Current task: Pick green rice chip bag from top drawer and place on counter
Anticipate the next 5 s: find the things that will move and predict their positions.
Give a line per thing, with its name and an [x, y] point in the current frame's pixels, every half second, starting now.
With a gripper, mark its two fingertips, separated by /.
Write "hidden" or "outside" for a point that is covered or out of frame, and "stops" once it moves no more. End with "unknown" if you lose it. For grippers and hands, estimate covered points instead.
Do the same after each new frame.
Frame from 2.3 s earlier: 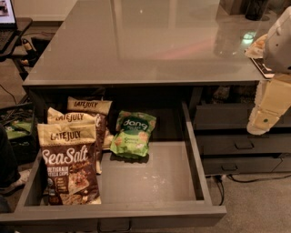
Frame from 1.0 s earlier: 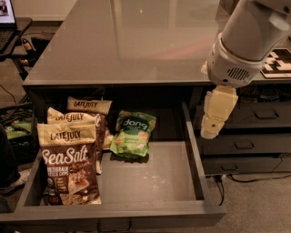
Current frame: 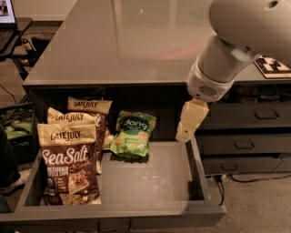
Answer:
robot gripper: [182, 140]/[188, 85] [177, 141]/[184, 88] [160, 142]/[167, 96] [145, 142]/[152, 102] [143, 144]/[150, 103] [133, 145]/[139, 110] [126, 147]/[132, 116] [126, 148]/[132, 118] [123, 150]/[130, 121] [123, 152]/[130, 124] [123, 155]/[130, 127]

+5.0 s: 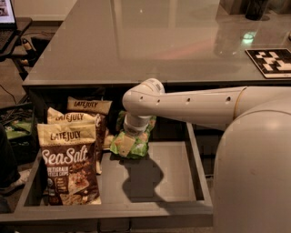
green rice chip bag: [133, 135] [133, 134] [133, 134] [136, 134] [139, 135] [144, 135] [151, 131] [156, 124] [160, 116] [162, 106] [165, 97]
robot gripper: [123, 155]/[130, 127] [124, 153]/[130, 130] [126, 147]/[129, 136] [129, 148]/[132, 136] [132, 148]/[135, 137] [137, 148]/[141, 138] [143, 145]/[147, 134] [148, 140]/[152, 128] [151, 133]/[155, 121] [153, 125]/[157, 112] [155, 116]/[159, 104]

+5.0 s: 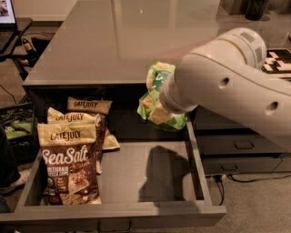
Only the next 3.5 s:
green rice chip bag: [165, 97] [157, 79] [150, 61] [136, 55] [120, 57] [121, 53] [122, 52] [119, 56]
robot gripper: [155, 116]/[159, 104] [149, 97]/[152, 85] [143, 76]/[146, 65] [131, 68]/[134, 58] [116, 68]/[119, 57] [117, 64]/[119, 53] [117, 63]/[121, 51] [116, 72]/[122, 44]

